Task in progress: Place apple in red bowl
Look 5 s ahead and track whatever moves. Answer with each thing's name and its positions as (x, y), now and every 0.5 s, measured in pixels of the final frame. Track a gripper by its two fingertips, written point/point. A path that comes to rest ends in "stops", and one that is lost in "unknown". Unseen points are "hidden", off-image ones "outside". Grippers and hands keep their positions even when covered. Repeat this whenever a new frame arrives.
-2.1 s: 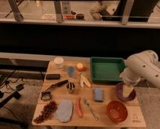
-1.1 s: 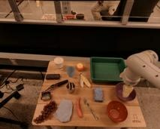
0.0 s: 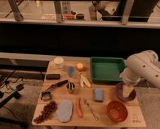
robot's right gripper: (125, 94)/(121, 76) (125, 94)/(121, 76) (125, 94)/(121, 76) (125, 94)/(121, 76) (119, 89)/(114, 72) (109, 83)/(104, 67) (100, 79)/(94, 64) (100, 79)/(94, 64) (97, 75)/(91, 61) (93, 72)/(87, 58) (89, 70)/(82, 57)

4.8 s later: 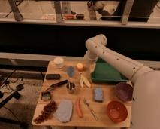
robot's right gripper: (91, 71)/(85, 58) (86, 70)/(79, 57) (82, 70)/(76, 58) (81, 68)/(75, 56) (82, 69)/(75, 57) (83, 70)/(77, 58) (82, 70)/(75, 59) stops

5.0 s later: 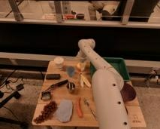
red-yellow apple: (80, 67) (80, 67) (80, 67) (80, 67) (80, 67) (83, 65) (85, 63) (87, 64) (89, 65) stops
robot's right gripper: (82, 70)/(76, 59) (82, 70)/(76, 60) (82, 71)/(76, 61) (81, 70)/(76, 63) (81, 70)/(77, 63) (84, 69)/(79, 61) (85, 68)/(81, 59) (89, 66)/(85, 58) (87, 66)/(86, 63) stops

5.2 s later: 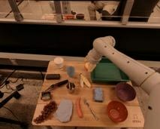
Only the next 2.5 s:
red-yellow apple: (89, 66) (94, 71) (97, 78) (104, 85) (107, 92) (112, 100)
robot's right gripper: (87, 66)/(86, 63) (92, 71)/(91, 68) (95, 78)/(94, 74) (103, 85)/(102, 81) (105, 92)/(104, 87) (111, 99)/(110, 94)

